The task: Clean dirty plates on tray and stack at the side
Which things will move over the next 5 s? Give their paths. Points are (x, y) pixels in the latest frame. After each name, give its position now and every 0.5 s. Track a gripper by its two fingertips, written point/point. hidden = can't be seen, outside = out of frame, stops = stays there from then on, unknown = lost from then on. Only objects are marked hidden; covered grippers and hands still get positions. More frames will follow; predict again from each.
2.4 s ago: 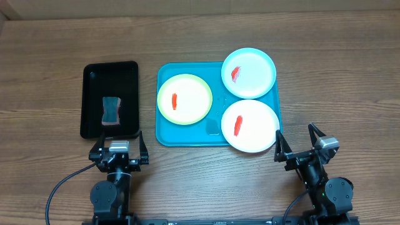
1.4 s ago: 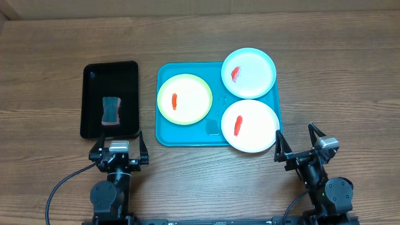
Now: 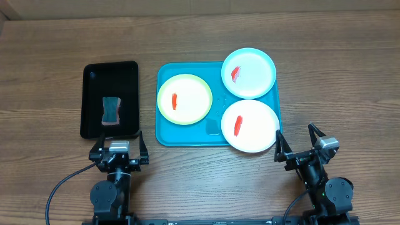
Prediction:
robot's left gripper: (105, 133)/(139, 132) (105, 133)/(139, 132) (105, 133)/(139, 132) (105, 133)/(139, 132) (105, 133)/(139, 132) (105, 133)/(139, 132) (104, 136)/(139, 134) (97, 125)/(135, 124) (98, 117)/(137, 119) (97, 119)/(136, 119) (111, 110)/(146, 109)
robot's right gripper: (278, 131)/(308, 125) (278, 131)/(308, 125) (278, 131)/(308, 125) (278, 131)/(308, 125) (280, 130)/(311, 125) (280, 130)/(311, 125) (278, 131)/(309, 125) (283, 133)/(315, 126) (292, 138)/(327, 130) (283, 118)/(318, 114) (261, 107)/(285, 107)

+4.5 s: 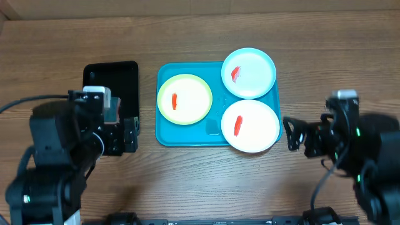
robot's left gripper: (97, 119)/(136, 119) (111, 110)/(146, 109) (97, 116)/(132, 105) (92, 116)/(128, 105) (92, 116)/(128, 106) (97, 117)/(131, 107) (99, 120)/(129, 112) (95, 111)/(119, 107) (104, 112)/(120, 111) (101, 112)/(118, 110) (102, 108)/(119, 107)
robot's right gripper: (283, 118)/(318, 114) (261, 107)/(285, 107) (240, 103)/(258, 105) (216, 90)/(230, 91) (207, 97)/(217, 97) (210, 99)/(215, 99) (212, 100)/(212, 100) stops

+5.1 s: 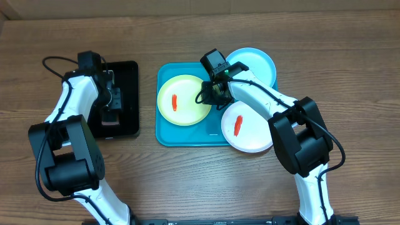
green and pink sponge: (111, 111) (128, 101) (146, 92) (163, 89) (175, 105) (172, 106) (184, 109) (177, 98) (181, 102) (186, 108) (183, 107)
robot's left gripper: (104, 111)/(120, 109) (113, 111)/(113, 111) (115, 87)/(115, 87) (178, 92)/(178, 92) (173, 98)/(173, 98) (171, 105)/(171, 105) (188, 109)/(188, 109) (171, 93)/(172, 93) (186, 109)/(186, 109) (180, 106)/(180, 106) (188, 109)/(188, 109)

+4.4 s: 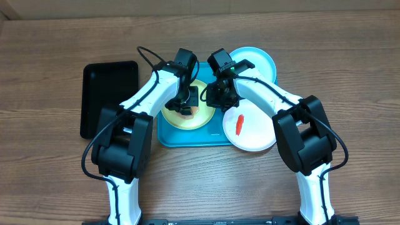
yellow plate: (188, 104) (188, 104) (188, 104) (188, 104) (188, 104) (188, 105) (195, 101) (196, 89) (200, 77) (191, 81) (242, 83)
green and pink sponge: (187, 109) (183, 107) (180, 106) (181, 111) (193, 111) (169, 89) (152, 76) (126, 71) (124, 74) (124, 75) (134, 74)
robot's left gripper: (185, 106)/(185, 106) (181, 108)/(181, 108) (190, 107)/(191, 106) (171, 111)/(171, 111) (192, 107)/(192, 107) (161, 81)/(161, 81) (151, 70)/(151, 70) (126, 63)/(126, 63) (123, 68)/(123, 68) (123, 68)/(123, 68) (128, 67)/(128, 67)
robot's right gripper: (215, 106)/(215, 106) (215, 106)/(215, 106) (215, 106)/(215, 106) (215, 106)/(215, 106) (215, 106)/(215, 106) (215, 106)/(215, 106) (223, 98)/(224, 98) (226, 87)/(226, 87) (223, 79)/(223, 79) (215, 85)/(215, 85) (237, 82)/(237, 82)

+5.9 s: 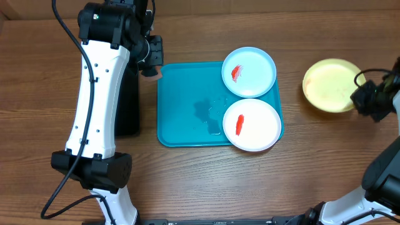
yellow plate: (334, 86) (328, 93) (324, 97) stops
white plate: (252, 125) (252, 125) (252, 125) (252, 125) (252, 125) (250, 128) (244, 130) (224, 127) (212, 122) (204, 117) (196, 113)
robot's right gripper: (355, 105)/(355, 105) (342, 113)/(347, 118) (327, 100)/(338, 110) (279, 127)/(291, 132) (275, 130)/(283, 133) (277, 135)/(277, 135) (272, 138)/(272, 138) (250, 131)/(250, 131) (241, 124)/(241, 124) (235, 113)/(235, 113) (216, 112)/(219, 112)

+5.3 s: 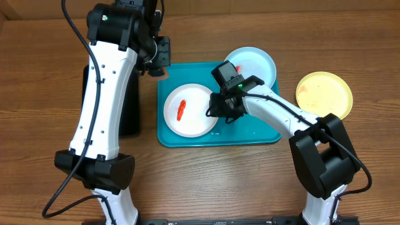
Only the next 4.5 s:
green and pink sponge: (157, 71) (168, 81) (167, 86) (168, 92) (172, 95) (177, 97) (177, 97) (179, 104) (182, 105) (183, 104)
robot's left gripper: (159, 63)/(159, 63) (169, 73)/(169, 73) (169, 78)/(169, 79) (170, 86)/(171, 86) (177, 86)/(177, 86) (179, 91)/(180, 91) (178, 91)/(179, 91) (180, 99)/(180, 99) (183, 99)/(184, 99) (183, 103)/(184, 103)
robot's right gripper: (212, 111)/(222, 112) (218, 114)/(221, 114) (215, 119)/(220, 120) (218, 120)/(220, 120) (217, 111)/(217, 111) (222, 110)/(222, 110) stops

